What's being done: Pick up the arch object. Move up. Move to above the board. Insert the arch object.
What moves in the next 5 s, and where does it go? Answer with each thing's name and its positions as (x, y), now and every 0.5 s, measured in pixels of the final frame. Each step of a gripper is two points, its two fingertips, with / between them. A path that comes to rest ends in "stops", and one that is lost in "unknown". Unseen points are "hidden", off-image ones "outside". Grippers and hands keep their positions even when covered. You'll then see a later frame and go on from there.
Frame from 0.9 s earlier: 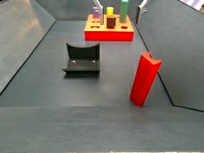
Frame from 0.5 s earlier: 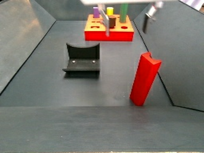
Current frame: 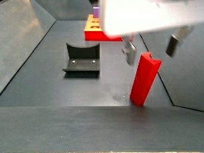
red arch-shaped peg: (145, 79) (145, 79) (148, 80) (148, 80) (148, 79) (153, 66) (158, 51) (155, 35) (144, 20) (130, 10) (123, 5)
gripper: (131, 60)/(165, 54) (133, 77)/(163, 67) (141, 76)/(154, 71) (142, 76)/(155, 71) (142, 76)/(155, 71) (147, 58)/(161, 54) (148, 44)/(165, 39) (157, 9)/(177, 6) outside outside outside

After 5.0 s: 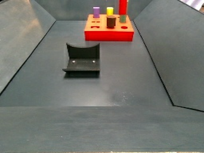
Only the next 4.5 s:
red arch-shaped peg: (123, 5) (118, 1) hidden hidden hidden hidden (109, 2) (103, 6) (100, 8) (97, 11)

